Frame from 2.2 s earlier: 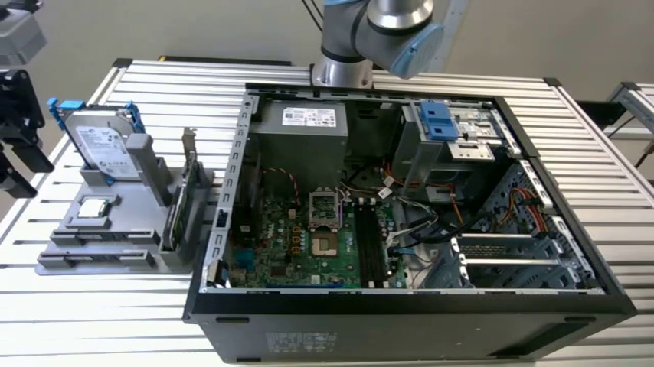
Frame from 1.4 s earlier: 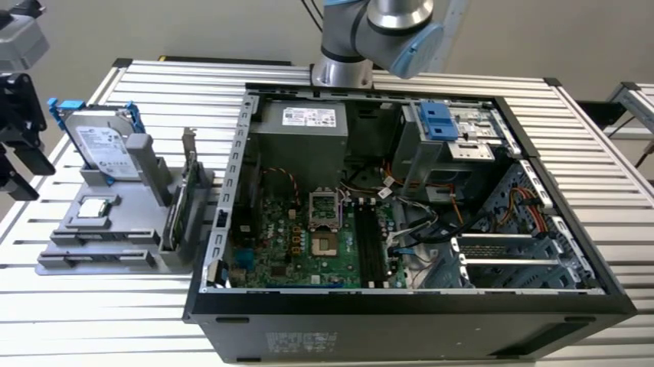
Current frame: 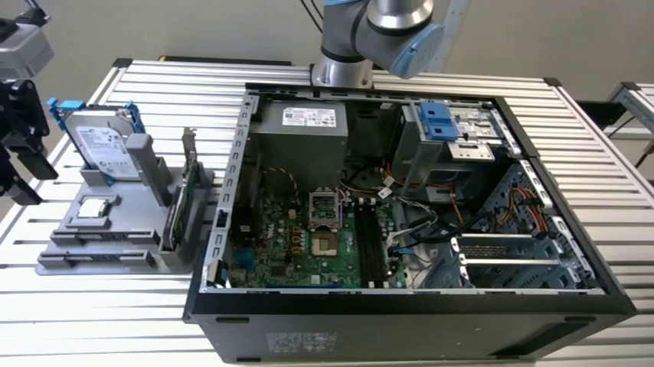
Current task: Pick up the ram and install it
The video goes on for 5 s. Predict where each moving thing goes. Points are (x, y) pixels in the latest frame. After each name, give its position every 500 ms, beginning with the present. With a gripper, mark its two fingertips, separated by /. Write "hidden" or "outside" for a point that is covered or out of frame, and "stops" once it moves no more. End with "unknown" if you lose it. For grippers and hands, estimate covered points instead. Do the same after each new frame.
gripper: (9, 216)/(49, 155) (10, 218)/(50, 157) (11, 219)/(51, 158) (12, 221)/(52, 160) (13, 222)/(53, 161) (14, 223)/(54, 163) (15, 225)/(55, 164) (17, 226)/(56, 166) (18, 228)/(57, 167) stops

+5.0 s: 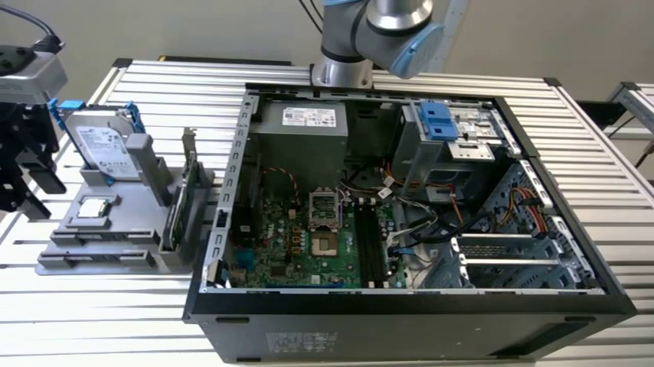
gripper: (20, 230)/(58, 170) (21, 232)/(59, 172) (23, 234)/(61, 174) (25, 236)/(62, 176) (26, 237)/(63, 178) (27, 239)/(64, 179) (28, 240)/(65, 181) (28, 240)/(65, 181) (30, 241)/(66, 182) stops

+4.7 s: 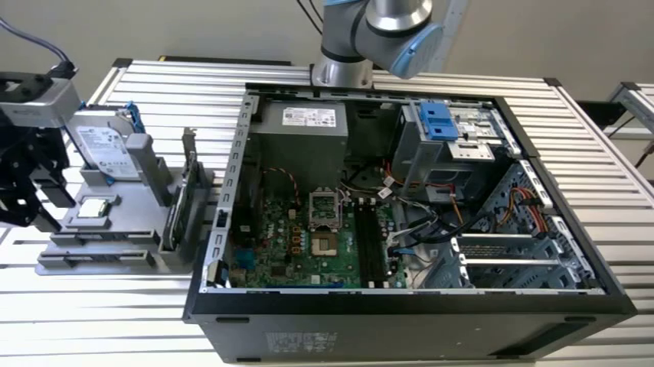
gripper: (32, 244)/(68, 185) (33, 246)/(69, 187) (35, 247)/(70, 189) (36, 249)/(71, 190) (37, 250)/(72, 192) (37, 252)/(72, 193) (38, 253)/(73, 195) (39, 255)/(74, 197) stops

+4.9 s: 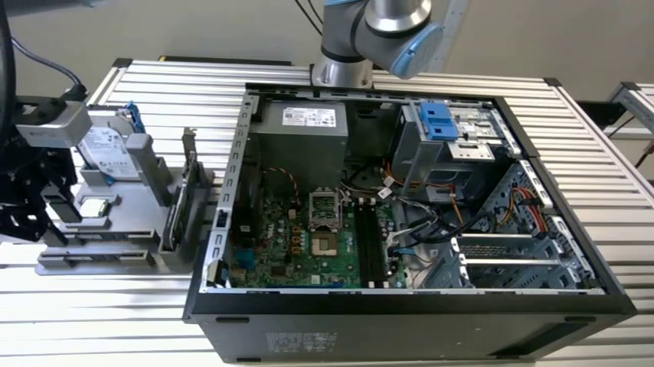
gripper: (40, 258)/(75, 201) (41, 260)/(76, 203) (41, 262)/(76, 204) (42, 263)/(77, 206) (43, 265)/(78, 208) (44, 267)/(79, 210) (45, 269)/(79, 212) (45, 271)/(80, 214) (46, 273)/(81, 216) stops

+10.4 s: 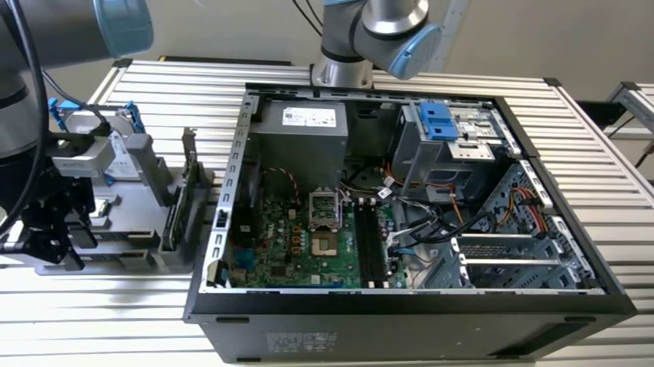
gripper: (59, 281)/(92, 228) (59, 281)/(92, 228) (60, 282)/(93, 229) (62, 283)/(94, 230) (63, 284)/(95, 231) (65, 282)/(97, 230) (70, 277)/(99, 225) (74, 275)/(101, 223) stops

